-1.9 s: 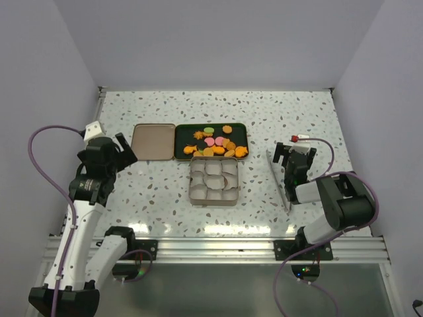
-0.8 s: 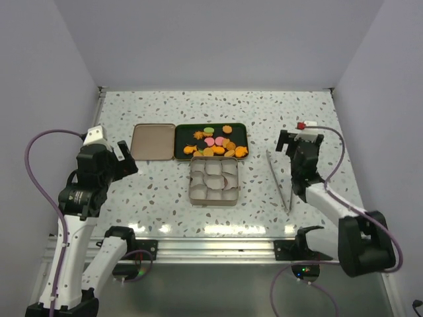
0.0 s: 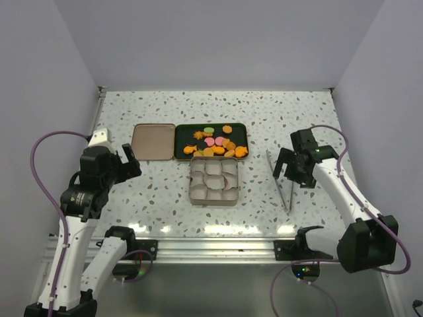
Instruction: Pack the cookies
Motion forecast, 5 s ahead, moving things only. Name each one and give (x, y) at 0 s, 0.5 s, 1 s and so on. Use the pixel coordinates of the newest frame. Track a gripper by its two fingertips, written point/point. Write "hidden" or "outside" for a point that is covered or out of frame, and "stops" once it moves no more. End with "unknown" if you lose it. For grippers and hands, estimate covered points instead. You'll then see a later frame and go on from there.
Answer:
metal tongs: (284, 180) (284, 180) (284, 180) (283, 174) (276, 161) (261, 140) (244, 139) (236, 133) stops
robot's left gripper: (113, 170)/(138, 163) (113, 171)/(138, 164) (116, 176)/(140, 167) (121, 177)/(143, 168) (123, 176)/(145, 167) (111, 169)/(136, 161) (105, 171)/(131, 162) stops
robot's right gripper: (277, 178)/(300, 186) (273, 188)/(296, 194) (272, 186)/(294, 192) (276, 184)/(289, 188) (269, 163)/(283, 166) (256, 144)/(269, 146) (240, 144)/(253, 144) (233, 138)/(245, 137) (230, 138)/(241, 136) (232, 142)/(240, 140) (233, 137)/(241, 136)

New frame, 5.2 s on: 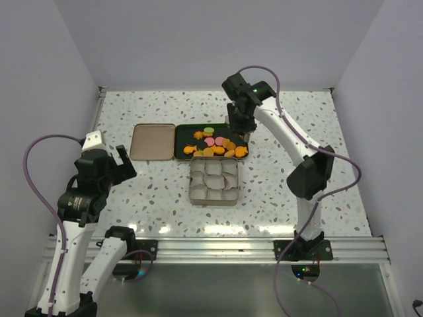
metal tongs: (238, 130) (225, 153) (213, 173) (212, 163) (214, 152) (215, 140) (216, 139) (215, 141) (214, 140) (220, 137) (226, 147)
round orange cookie: hidden (214, 140) (200, 162) (198, 164) stops
robot's left gripper: (104, 173)/(130, 164) (108, 172)/(135, 165) (108, 172)/(134, 167) (108, 172)/(134, 167) (108, 172)/(134, 167) (108, 172)/(134, 167) (108, 172)/(134, 167) (111, 172)/(137, 168) stops
robot's right gripper: (236, 135)/(244, 134) (221, 167)/(230, 164) (212, 178)/(219, 175) (206, 174)/(216, 171) (203, 160)/(215, 157) (212, 145)/(224, 143) (216, 142)/(227, 139) (211, 145)/(221, 143) (211, 146)/(219, 145) (212, 132)/(221, 131) (226, 162)/(235, 161)

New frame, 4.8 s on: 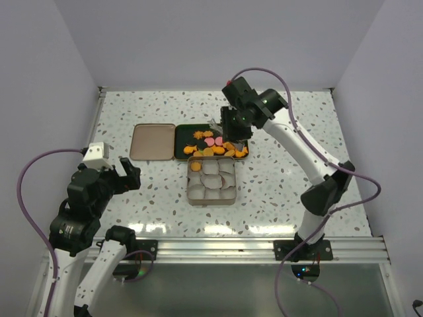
metal tongs: (227, 135) (225, 166) (220, 165) (213, 149) (214, 139) (216, 138) (216, 139) (223, 132) (236, 146) (240, 162) (242, 166)
orange swirl cookie: (208, 134) (208, 134) (208, 134) hidden hidden hidden hidden hidden hidden (223, 154) (228, 157)
robot's right gripper: (224, 141)/(233, 140) (223, 172)/(232, 170) (217, 171)/(229, 168) (212, 155)/(225, 152) (212, 146)/(224, 143) (213, 145)/(224, 143) (212, 145)/(220, 144) (221, 136)/(229, 135) (236, 151)/(244, 150) (238, 168)/(247, 167) (240, 171)/(248, 171)

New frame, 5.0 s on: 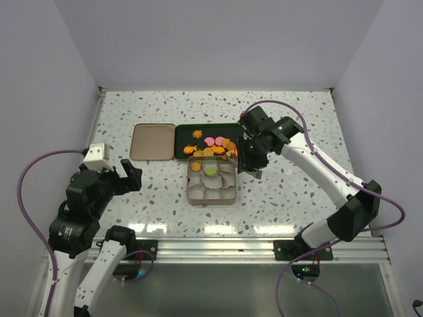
metal tongs: (243, 166) (242, 164) (242, 162) (242, 151) (245, 151) (246, 159) (246, 164) (245, 163) (243, 152) (231, 148) (216, 183)
orange swirl cookie: (229, 157) (227, 165) (227, 171) (227, 172) (227, 172) (227, 172) (227, 172) (227, 172) (227, 172) (227, 172) hidden
orange fish-shaped cookie: hidden hidden hidden hidden (241, 151) hidden hidden hidden (235, 141) (223, 142) (205, 176)
robot's right gripper: (240, 171)/(248, 170) (240, 167)/(249, 167) (238, 166)/(250, 165) (239, 156)/(251, 155) (241, 156)/(254, 156) (241, 164)/(253, 164) (241, 169)/(253, 170) (240, 167)/(251, 168) (239, 162)/(247, 163) (228, 148)/(236, 148) (214, 189)/(222, 187)

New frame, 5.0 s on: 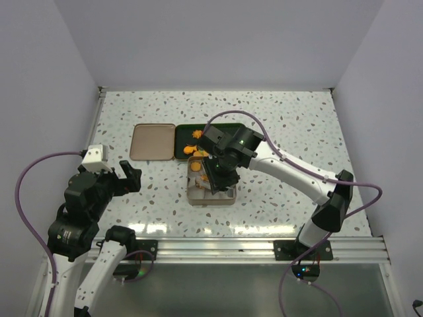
metal tongs: (215, 187) (211, 195) (210, 194) (205, 177) (196, 142) (196, 145) (198, 147) (199, 148) (201, 138) (207, 167) (209, 182)
orange fish-shaped cookie: (204, 180) (200, 186) (200, 191) (199, 195) stops
black sandwich cookie: (192, 142) (192, 142) (192, 142) (192, 142) hidden hidden hidden hidden (190, 131) (194, 161) (195, 176)
robot's right gripper: (214, 192)/(221, 190) (210, 200)/(218, 198) (210, 202)/(219, 199) (200, 185)/(212, 181) (194, 148)/(206, 145) (192, 154)/(205, 151) (194, 154)/(206, 152) (197, 154)/(204, 153) (200, 144)/(208, 143) (217, 173)/(225, 171) (207, 187)/(215, 184)

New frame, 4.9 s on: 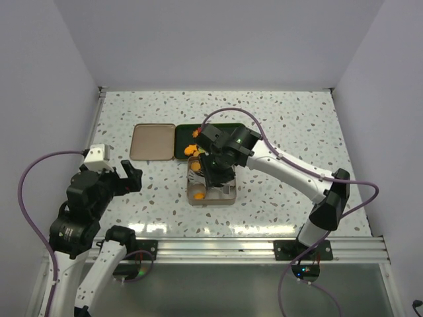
metal tongs: (209, 182) (208, 182) (206, 179) (203, 166) (201, 149) (205, 144) (208, 145) (212, 149) (226, 161) (227, 178) (224, 189)
black sandwich cookie: hidden hidden hidden hidden hidden hidden hidden hidden (215, 156) (213, 170) (213, 185)
robot's right gripper: (209, 187)/(217, 185) (205, 188)/(214, 186) (200, 186)/(213, 182) (198, 171)/(212, 166) (200, 152)/(213, 149) (202, 153)/(214, 150) (206, 152)/(215, 150) (204, 147)/(212, 145) (228, 158)/(236, 156) (227, 193)/(236, 191) (223, 193)/(232, 191)

